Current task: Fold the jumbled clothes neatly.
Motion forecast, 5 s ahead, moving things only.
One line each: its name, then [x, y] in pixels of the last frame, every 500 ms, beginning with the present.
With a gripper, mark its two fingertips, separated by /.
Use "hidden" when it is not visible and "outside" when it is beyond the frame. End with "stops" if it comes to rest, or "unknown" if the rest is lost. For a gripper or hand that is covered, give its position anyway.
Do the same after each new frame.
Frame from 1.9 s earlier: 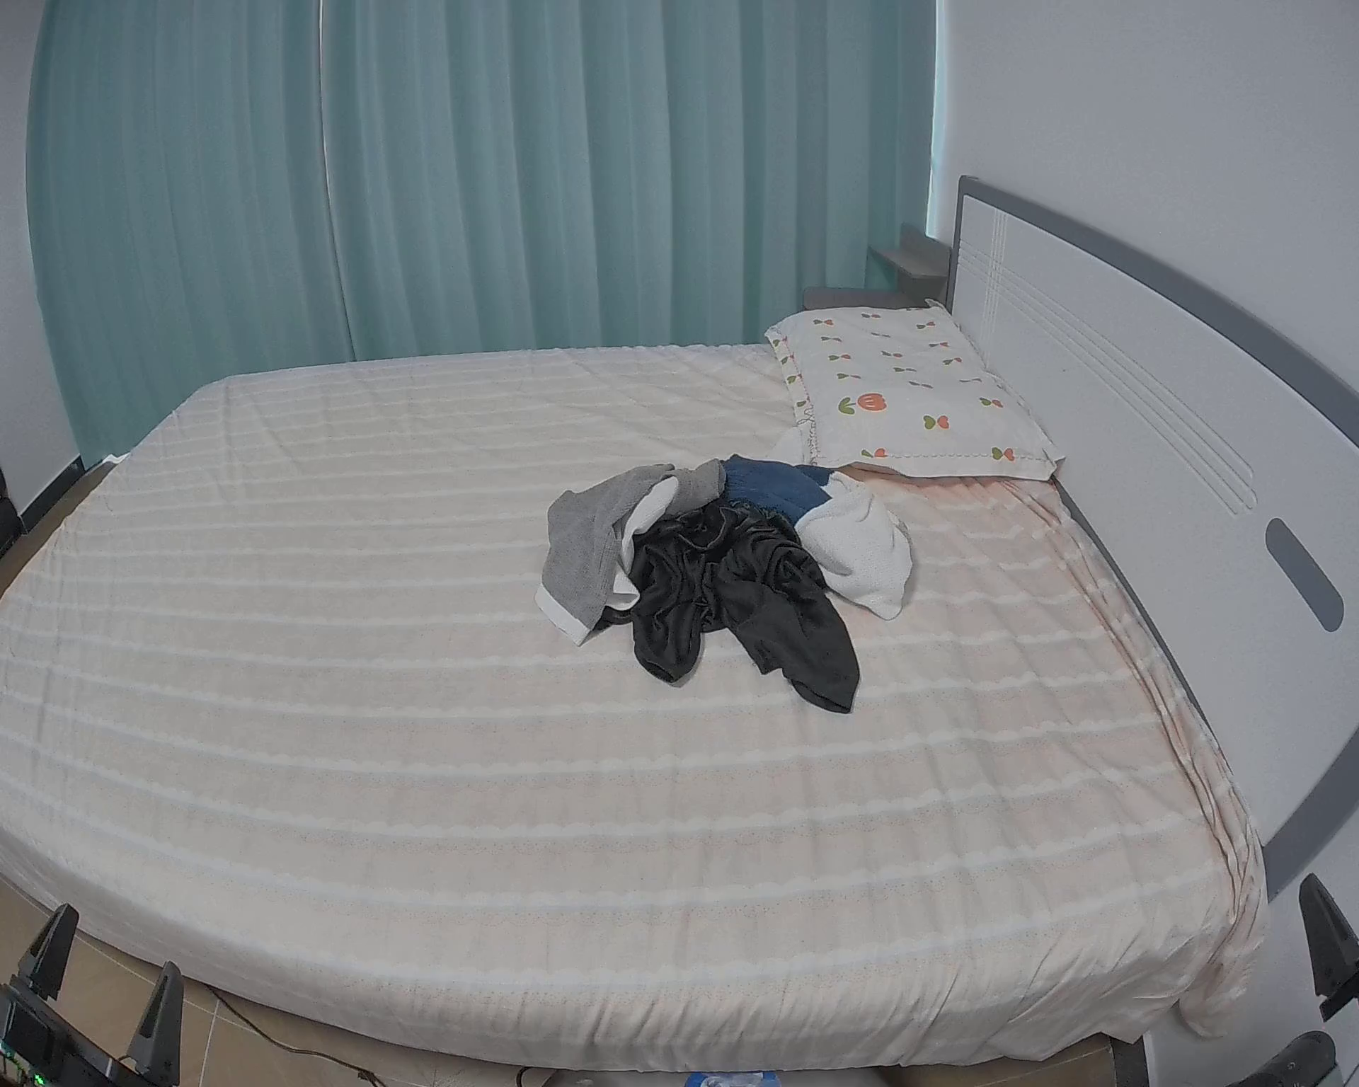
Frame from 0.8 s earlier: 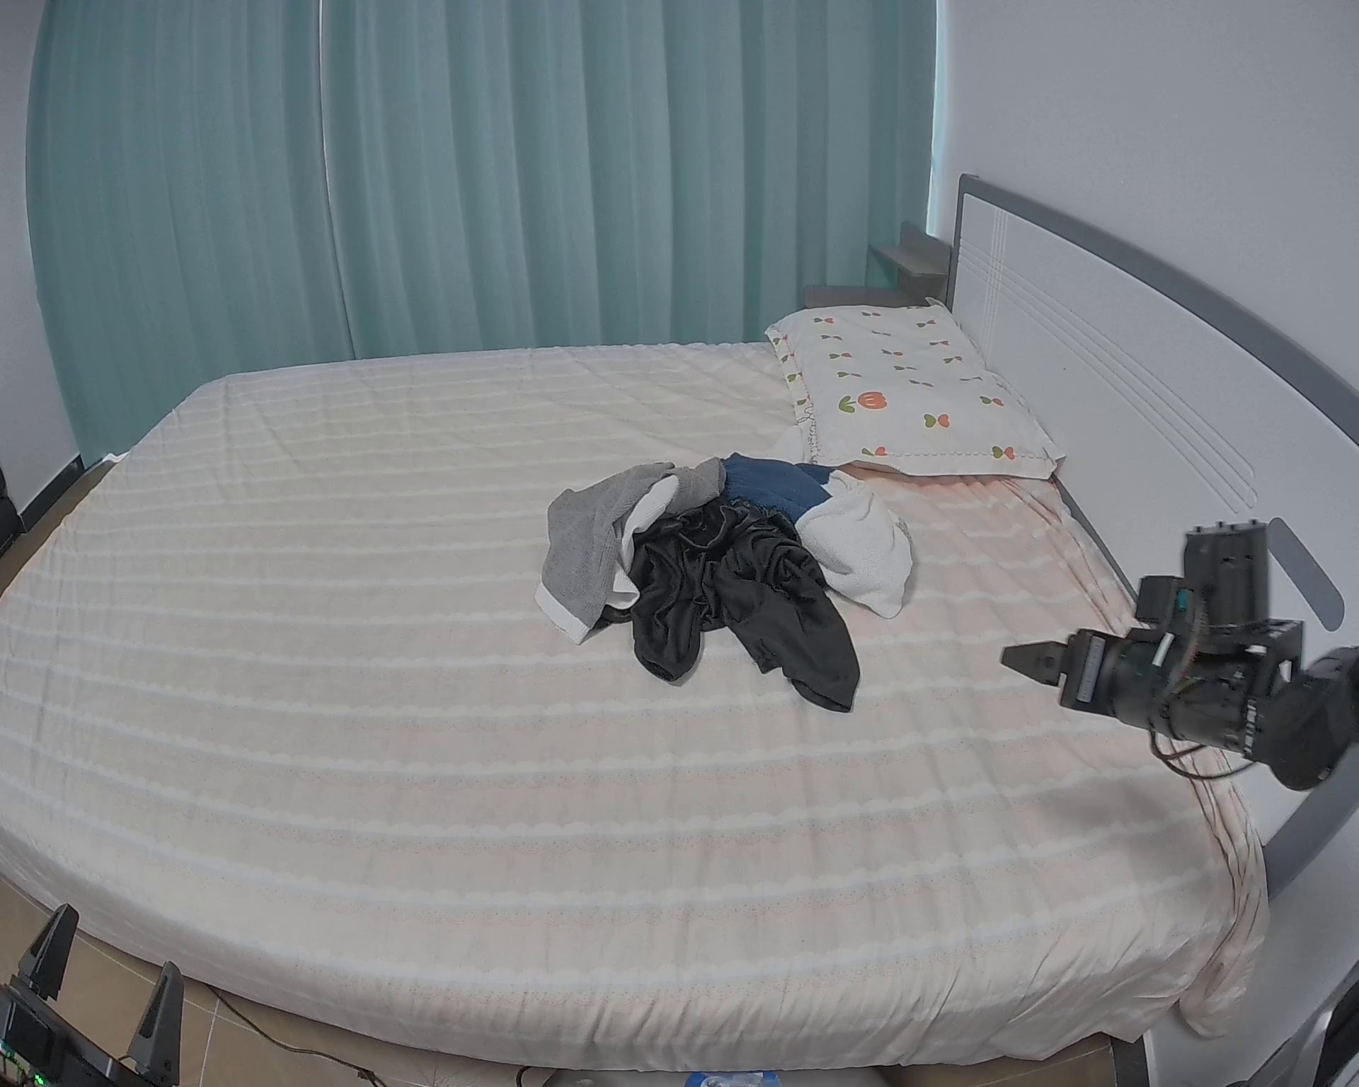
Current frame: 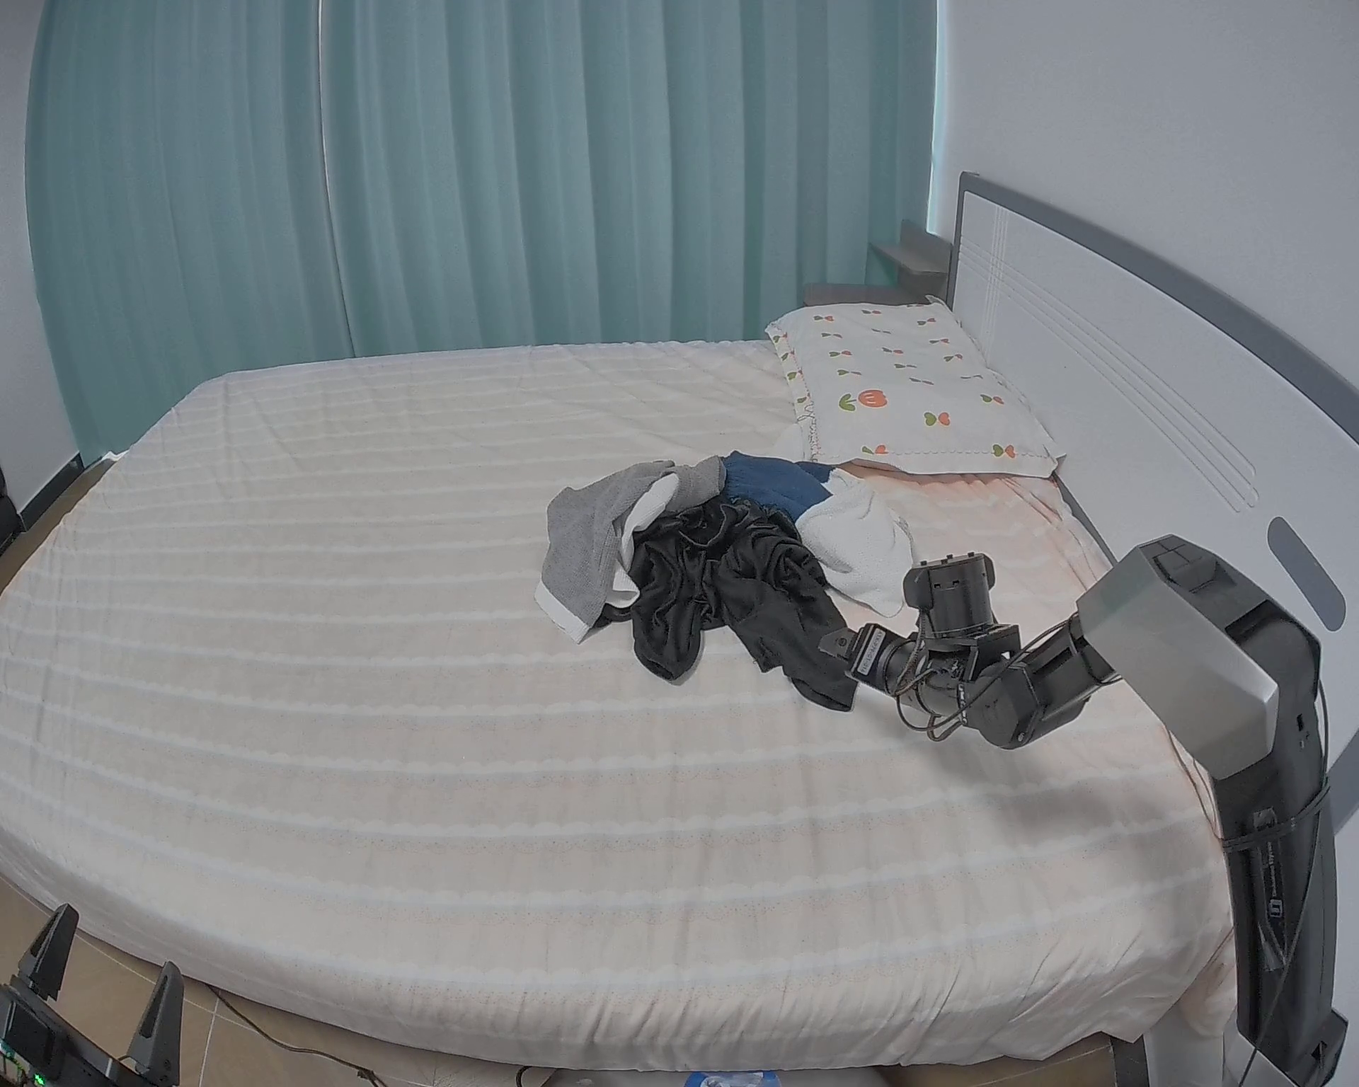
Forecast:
black T-shirt: [745, 609] [745, 609] [745, 609] [747, 609] [752, 618] [758, 631] [765, 647] [769, 658] stops
robot's left gripper: [73, 908]/[170, 964] [73, 908]/[170, 964] [73, 908]/[170, 964] [73, 908]/[170, 964] [73, 908]/[170, 964] [73, 908]/[171, 965] [71, 905]/[173, 967] [65, 901]/[159, 955] [98, 827]/[192, 886] [264, 743]/[368, 780] [478, 727]/[591, 744]
robot's right gripper: [831, 636]/[903, 674] [801, 650]/[869, 689] [785, 648]/[851, 686] [829, 662]/[834, 665] [853, 703]/[857, 706] [901, 708]/[905, 712] [925, 698]/[928, 702] [924, 702]/[927, 705] [912, 717]/[915, 720] [912, 722]/[915, 725] [848, 655]/[853, 658]

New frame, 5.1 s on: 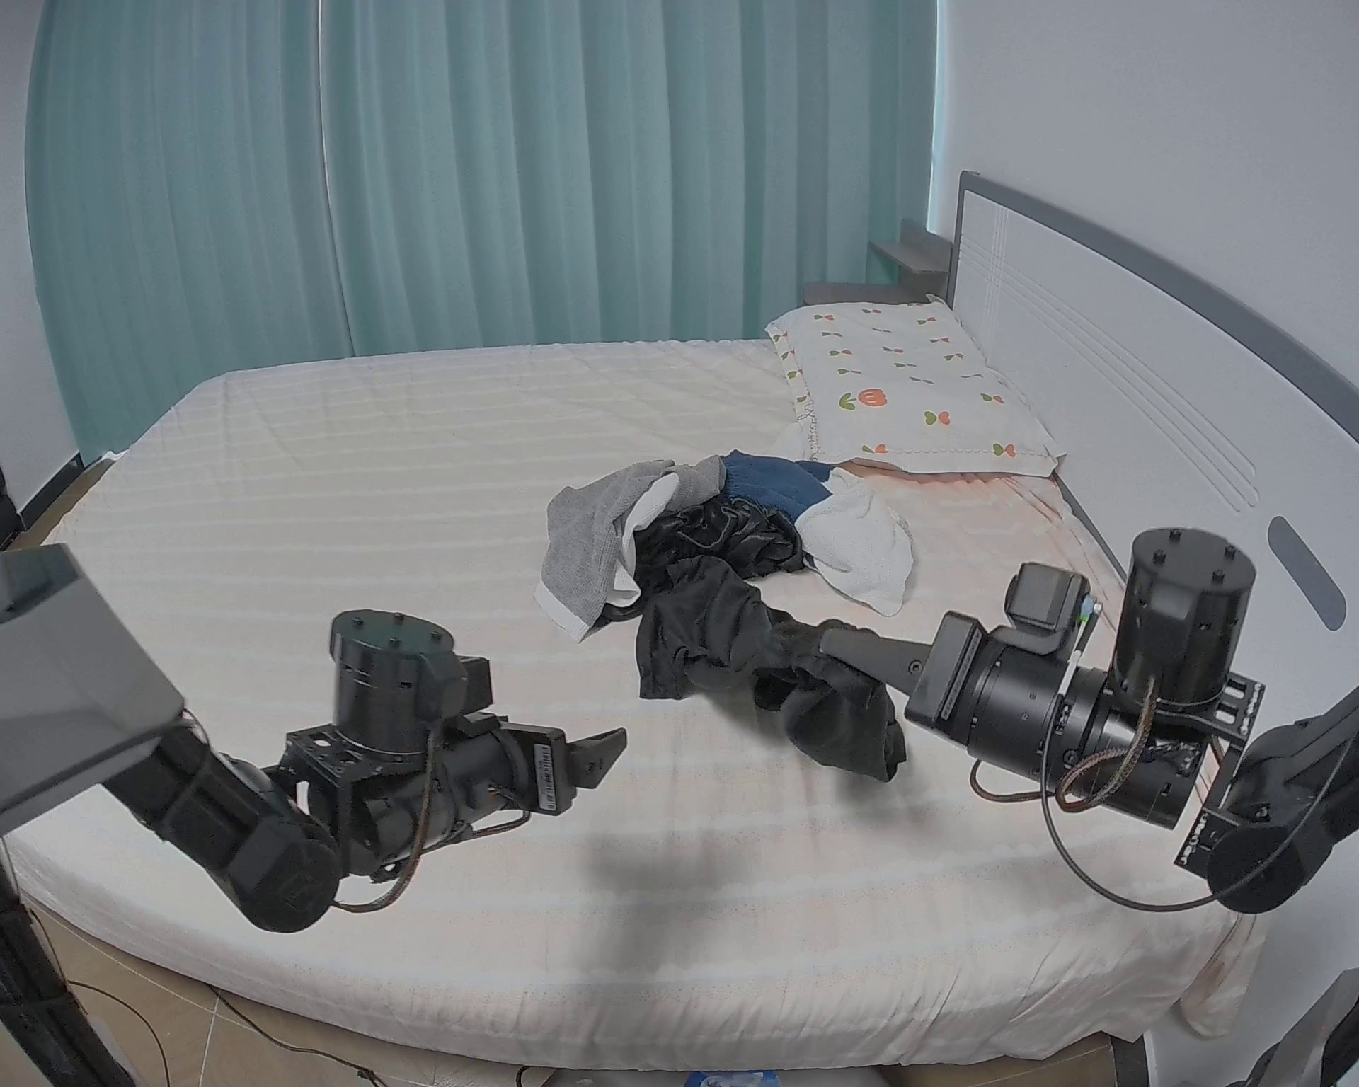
black T-shirt: [769, 667] [764, 703] [773, 707] [770, 709] [768, 711] [749, 704] [714, 741] [695, 766] [691, 755] stops
robot's left gripper: [506, 722]/[618, 735] [577, 711]/[680, 716] [611, 681]/[704, 679] [646, 693]/[687, 689] [640, 698]/[646, 696] [560, 647]/[567, 644] [499, 714]/[504, 710] [477, 737]/[481, 732] [480, 759]/[484, 754] [451, 763]/[455, 758] [446, 747]/[449, 742]
robot's right gripper: [834, 627]/[840, 631] [807, 591]/[813, 595] [805, 597]/[811, 601] [830, 573]/[835, 577] [847, 570]/[853, 574] [870, 492]/[875, 497] [867, 549]/[872, 553] [880, 628]/[886, 632] [882, 628]/[888, 631] [885, 636]/[891, 639] [888, 642]/[894, 646]

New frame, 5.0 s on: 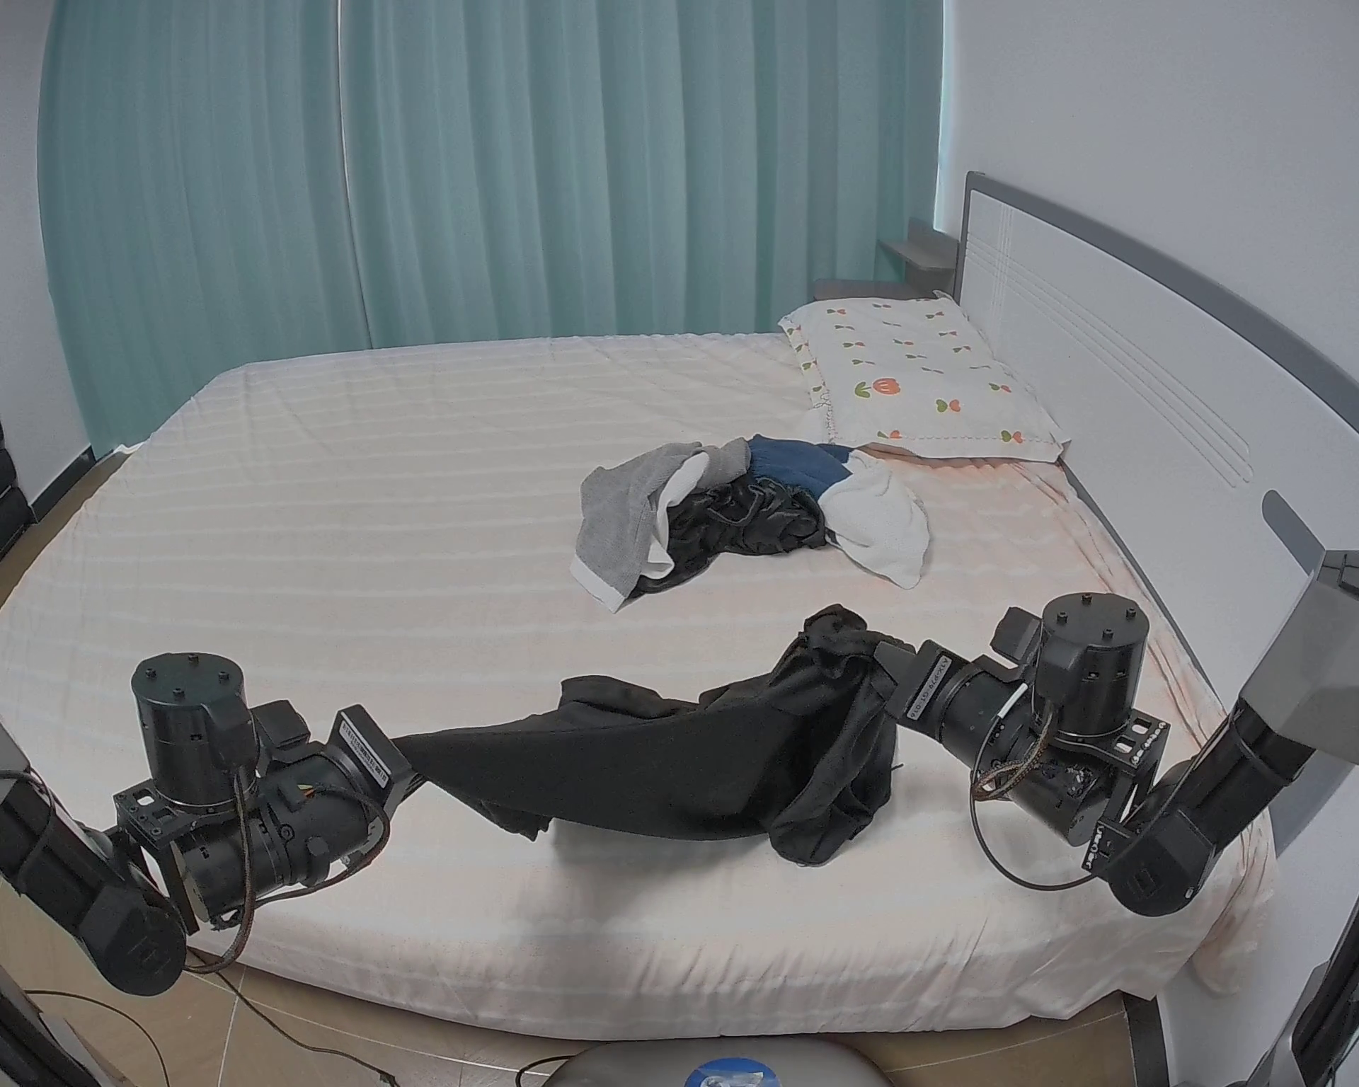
black T-shirt: [692, 752] [710, 757] [723, 759] [730, 757] [735, 759] [738, 767] [745, 773] [711, 739] [703, 643] [774, 572] [766, 559]
robot's left gripper: [446, 747]/[449, 742] [440, 737]/[443, 731] [437, 730]/[440, 724] [438, 729]/[441, 723] [434, 718]/[437, 712] [442, 724]/[445, 718] [463, 744]/[466, 738] [444, 723]/[447, 718] [381, 562]/[383, 554] [382, 428]/[385, 419] [458, 466]/[462, 459]
robot's right gripper: [888, 642]/[894, 646] [891, 640]/[896, 643] [898, 620]/[904, 623] [901, 606]/[907, 610] [905, 586]/[911, 590] [907, 603]/[913, 607] [909, 610]/[915, 614] [962, 552]/[967, 555] [1126, 326]/[1131, 333] [1189, 79]/[1194, 88] [1081, 195]/[1087, 201]

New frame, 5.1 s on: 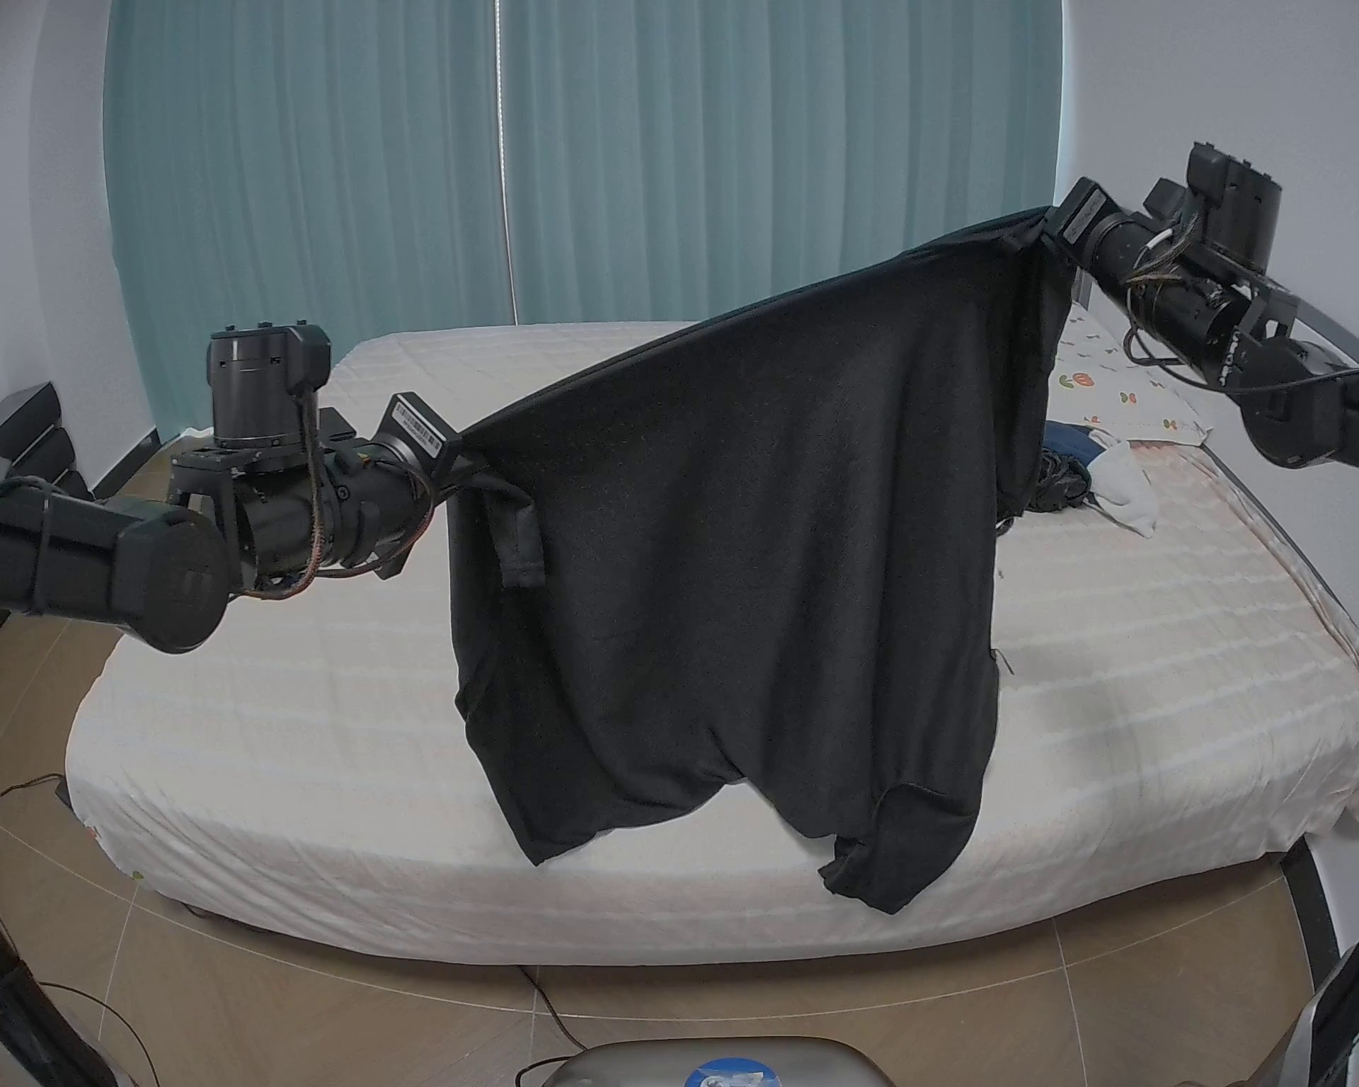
black T-shirt: [754, 565] [750, 648] [747, 728] [743, 779] [743, 786] [743, 786] [743, 786] [744, 779] [745, 763] stops
robot's left gripper: [470, 468]/[474, 461] [518, 499]/[522, 493] [539, 571]/[543, 566] [515, 653]/[572, 592] [491, 663]/[547, 601] [450, 656]/[500, 585] [450, 763]/[496, 688] [464, 865]/[513, 790] [478, 879]/[552, 832] [501, 900]/[583, 866] [523, 898]/[536, 894]
robot's right gripper: [1069, 217]/[1075, 222] [1025, 308]/[1030, 312] [980, 440]/[985, 444] [916, 552]/[984, 588] [935, 618]/[1004, 650] [946, 643]/[1010, 687] [974, 719]/[1036, 764] [971, 792]/[1031, 836] [962, 800]/[1022, 844] [958, 806]/[1019, 849] [958, 810]/[1019, 853]

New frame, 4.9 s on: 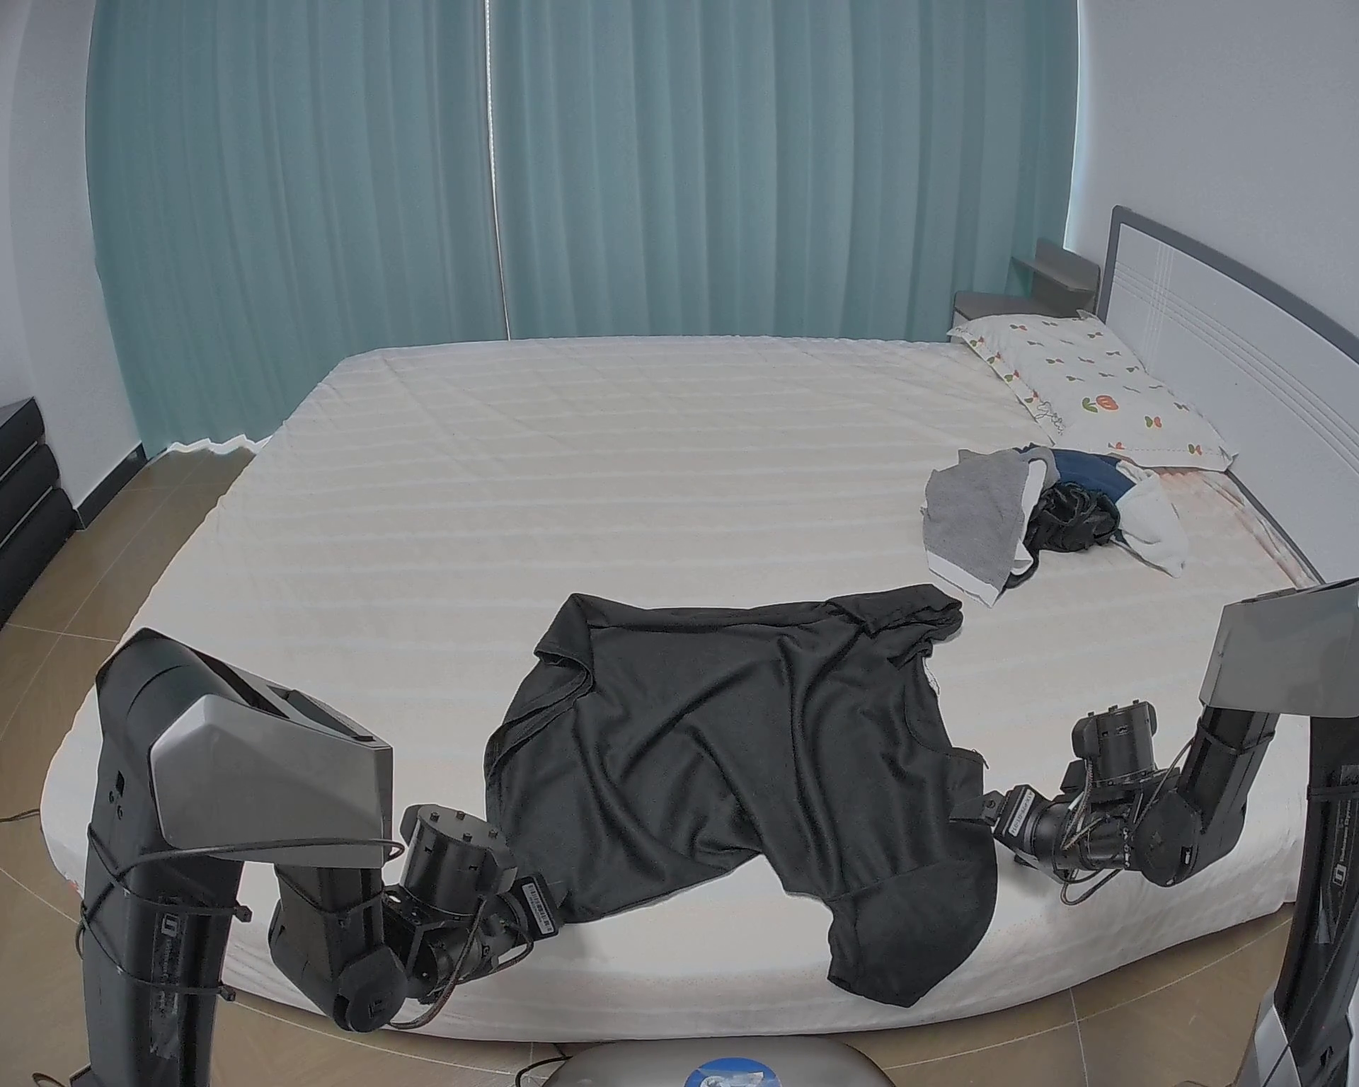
black T-shirt: [745, 760] [741, 758] [737, 758] [754, 771] [759, 787] [764, 803] [764, 803] [764, 803] [734, 807] [718, 815] [712, 825]
robot's left gripper: [514, 899]/[559, 886] [458, 882]/[463, 880] [437, 878]/[441, 876] [430, 907]/[435, 905] [434, 962]/[439, 961] [428, 945]/[476, 932] [397, 902]/[479, 866] [427, 877]/[494, 822] [441, 882]/[508, 826] [427, 858]/[486, 794] [424, 785]/[479, 719]
robot's right gripper: [958, 808]/[1019, 850] [949, 819]/[1013, 858] [981, 832]/[993, 837] [1056, 841]/[1059, 842] [1094, 855]/[1097, 856] [1064, 854]/[1101, 855] [1044, 776]/[1104, 812] [981, 737]/[1023, 799] [974, 748]/[1016, 809] stops

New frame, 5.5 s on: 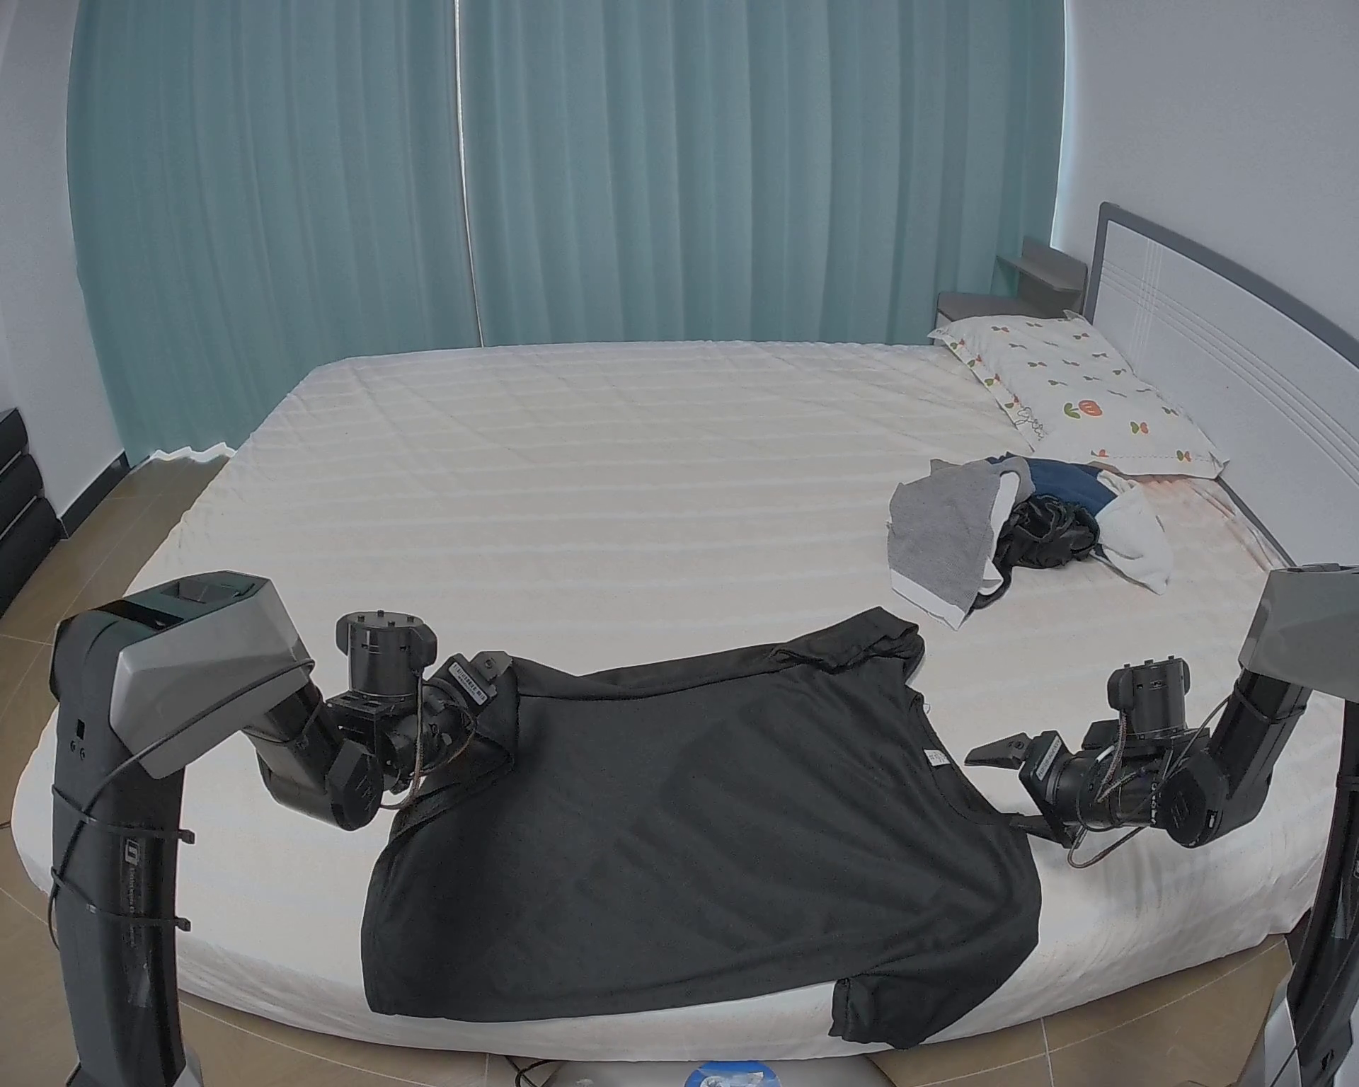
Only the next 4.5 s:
robot's left gripper: [447, 717]/[504, 660] [448, 729]/[505, 675] [471, 701]/[481, 691] [433, 649]/[436, 646] [413, 606]/[416, 603] [388, 633]/[435, 592] [368, 701]/[419, 644] [396, 768]/[434, 691] [382, 767]/[414, 688] [397, 778]/[433, 700]
robot's right gripper: [971, 752]/[1014, 813] [969, 754]/[1013, 815] [969, 754]/[1013, 815] [970, 753]/[1013, 813] [967, 754]/[1009, 813] [967, 757]/[1009, 815] [971, 727]/[1009, 791] [930, 673]/[974, 739] [924, 656]/[963, 729] [910, 648]/[950, 719]

